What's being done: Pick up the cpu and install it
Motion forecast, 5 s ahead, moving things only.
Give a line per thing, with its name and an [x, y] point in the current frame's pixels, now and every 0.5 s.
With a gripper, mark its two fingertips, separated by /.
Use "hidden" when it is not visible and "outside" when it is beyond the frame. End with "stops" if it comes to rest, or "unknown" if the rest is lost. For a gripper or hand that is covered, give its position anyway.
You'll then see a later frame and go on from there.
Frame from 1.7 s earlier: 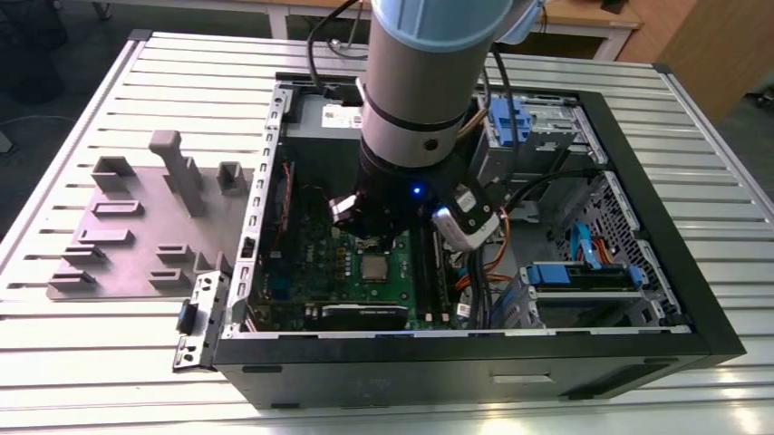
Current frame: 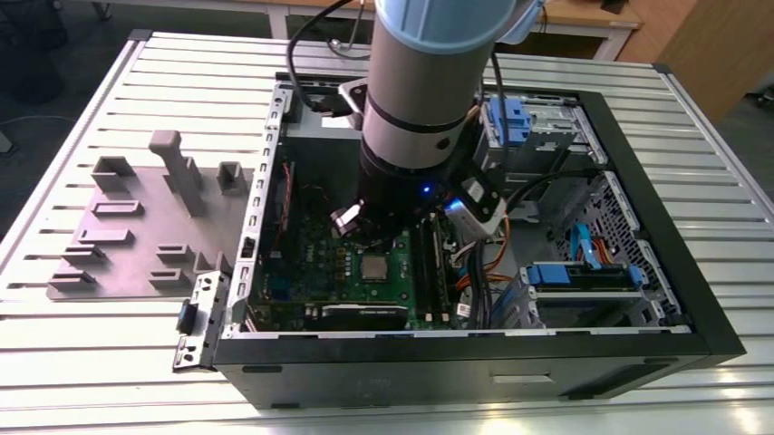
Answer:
gripper: [387, 249]/[387, 249] [389, 249]/[388, 249] [389, 248]/[388, 249] [389, 248]/[388, 249] [389, 248]/[388, 249] [388, 249]/[388, 249] [391, 247]/[390, 248] [394, 243]/[394, 243] [398, 239]/[398, 239] stops

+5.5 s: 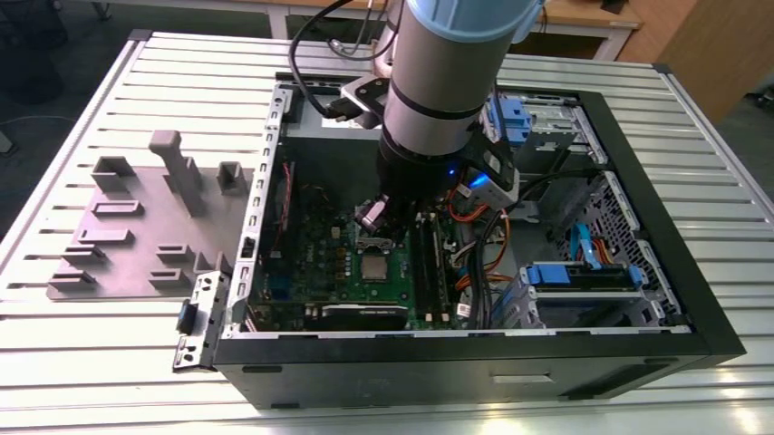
gripper: [399, 239]/[399, 240] [399, 239]/[399, 240] [399, 239]/[399, 240] [399, 239]/[398, 240] [401, 238]/[401, 239] [403, 232]/[403, 232] [404, 228]/[403, 228] [403, 221]/[403, 221] [407, 217]/[406, 218] stops

